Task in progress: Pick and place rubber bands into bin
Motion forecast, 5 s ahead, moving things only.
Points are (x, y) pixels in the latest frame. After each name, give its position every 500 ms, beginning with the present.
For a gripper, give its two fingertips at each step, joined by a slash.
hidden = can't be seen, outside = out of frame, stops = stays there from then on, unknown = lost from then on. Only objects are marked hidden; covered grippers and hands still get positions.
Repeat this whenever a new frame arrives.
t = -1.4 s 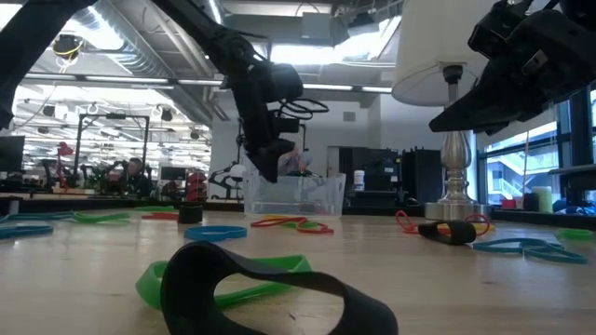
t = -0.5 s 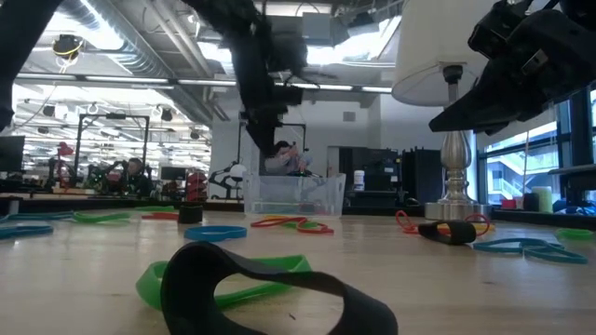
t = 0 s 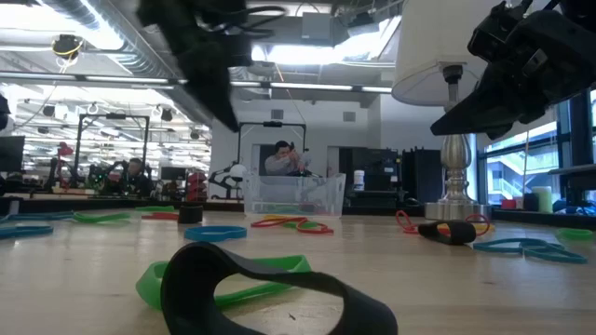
blue rubber band: (529, 249) (529, 249) (529, 249) (527, 249) (529, 235) (452, 162) (348, 119) (313, 167) (314, 197) stops
robot's left gripper: (234, 132)/(234, 132) (181, 146)/(181, 146) (183, 139)/(183, 139) (189, 135)/(189, 135) (189, 135)/(189, 135) (192, 132)/(192, 132) stops
robot's right gripper: (433, 129)/(433, 129) (486, 130)/(486, 130) (574, 195)/(565, 195) (558, 264)/(524, 248) (538, 256)/(535, 255) (470, 112)/(470, 112) (337, 94)/(337, 94) (305, 156)/(305, 156) (315, 186)/(318, 185) (318, 188)/(322, 187) (319, 188)/(323, 186)

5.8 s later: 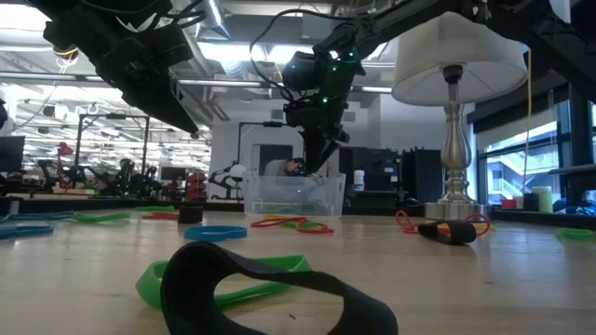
red rubber band: (162, 216) (162, 216) (162, 216) (162, 216) (162, 216) (162, 216) (161, 215) (201, 181) (270, 125) (282, 154) (290, 198)
robot's left gripper: (195, 132)/(195, 132) (195, 132)/(195, 132) (192, 131)/(192, 131) (203, 126)/(203, 126) (201, 167)/(200, 167) (181, 203)/(181, 207) (172, 222)/(172, 223) (193, 175)/(193, 175) (265, 92)/(265, 92) (287, 118)/(288, 118) (277, 184)/(278, 184)
robot's right gripper: (307, 171)/(311, 171) (314, 156)/(316, 156) (337, 110)/(337, 110) (429, 142)/(429, 142) (426, 143)/(425, 144) (431, 150)/(431, 151) (432, 151)/(431, 152) (434, 154)/(433, 155) stops

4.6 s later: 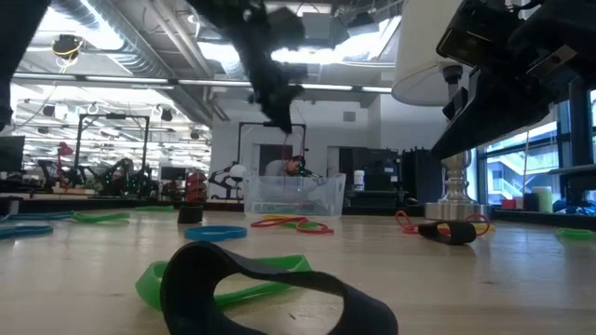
red rubber band: (285, 160) (292, 200) (300, 206) stops
green rubber band: (575, 234) (575, 234) (575, 234) (575, 234) (575, 234) (575, 234) (575, 234) (574, 234) (573, 233) (501, 174) (381, 120)
robot's left gripper: (288, 136)/(288, 136) (275, 186)/(277, 186) (280, 168)/(285, 168) (287, 137)/(287, 137) (230, 147)/(230, 147) (204, 176)/(204, 176) (201, 183)/(201, 183) (206, 179)/(206, 179) (205, 179)/(205, 179) (207, 181)/(207, 181) (215, 186)/(215, 186)
robot's right gripper: (435, 157)/(434, 157) (436, 157)/(435, 158) (436, 158)/(435, 158) (443, 165)/(442, 166) (447, 171)/(446, 172) (456, 173)/(456, 174) outside (571, 237)/(572, 234) (568, 247)/(569, 246) (510, 170)/(510, 170) (366, 84)/(366, 84)

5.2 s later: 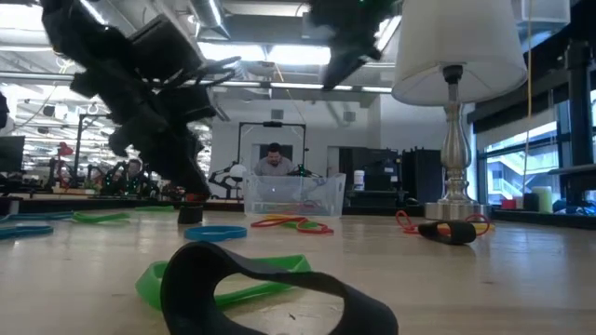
green rubber band: (332, 108) (324, 148) (315, 189) (311, 205) stops
wide black rubber band: (190, 215) (196, 215) (202, 215) (204, 215) (204, 215) (204, 215) (193, 208) (244, 146) (284, 152) (298, 192) (301, 203)
robot's left gripper: (207, 199)/(207, 199) (195, 208)/(195, 208) (196, 206)/(196, 206) (198, 206)/(198, 206) (199, 206)/(199, 206) (202, 204)/(198, 205) (191, 224)/(188, 226) (254, 155)/(254, 155) (296, 147)/(296, 147) (287, 189)/(291, 190) (278, 155)/(282, 154)
robot's right gripper: (324, 92)/(324, 92) (292, 146)/(292, 146) (290, 167)/(296, 166) (322, 142)/(326, 142) (410, 131)/(413, 135) (437, 153)/(439, 158) (433, 134)/(432, 141) (433, 134)/(432, 140) (432, 132)/(430, 138) (434, 135)/(432, 140) (434, 136)/(432, 141)

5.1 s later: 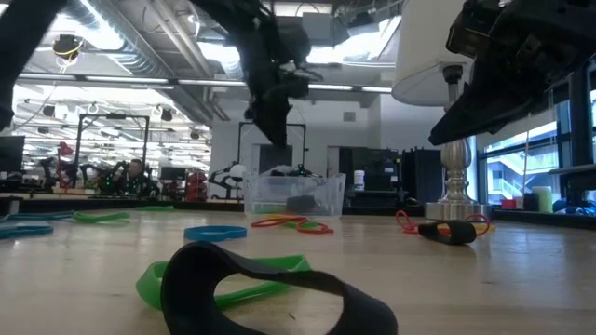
yellow rubber band: (468, 228) (468, 228) (468, 228) (468, 228) (468, 228) (468, 228) (452, 211) (372, 144) (299, 133) (299, 159) (298, 186)
robot's left gripper: (278, 148)/(281, 148) (246, 107)/(246, 107) (189, 97)/(189, 97) (163, 135)/(163, 135) stops
robot's right gripper: (434, 136)/(432, 142) (435, 137)/(433, 143) (435, 138)/(433, 143) (423, 174)/(427, 175) (475, 220)/(490, 219) (474, 232)/(492, 231) (472, 223)/(473, 223) (352, 104)/(353, 104) (295, 119)/(295, 119) (302, 167)/(307, 167) (306, 143)/(313, 144)

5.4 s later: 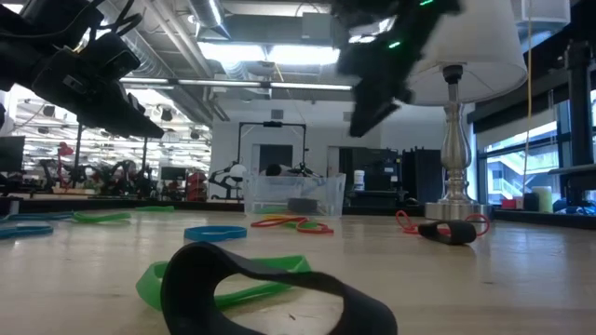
robot's left gripper: (161, 135)/(161, 135) (163, 132)/(163, 132) (163, 132)/(163, 131) (163, 132)/(163, 132) (167, 134)/(167, 134) (168, 135)/(167, 134) (165, 137)/(165, 136) (166, 139)/(166, 139) (172, 129)/(172, 129) (171, 125)/(171, 125) (185, 125)/(185, 125)
robot's right gripper: (351, 136)/(356, 137) (410, 121)/(412, 129) (428, 142)/(428, 150) stops

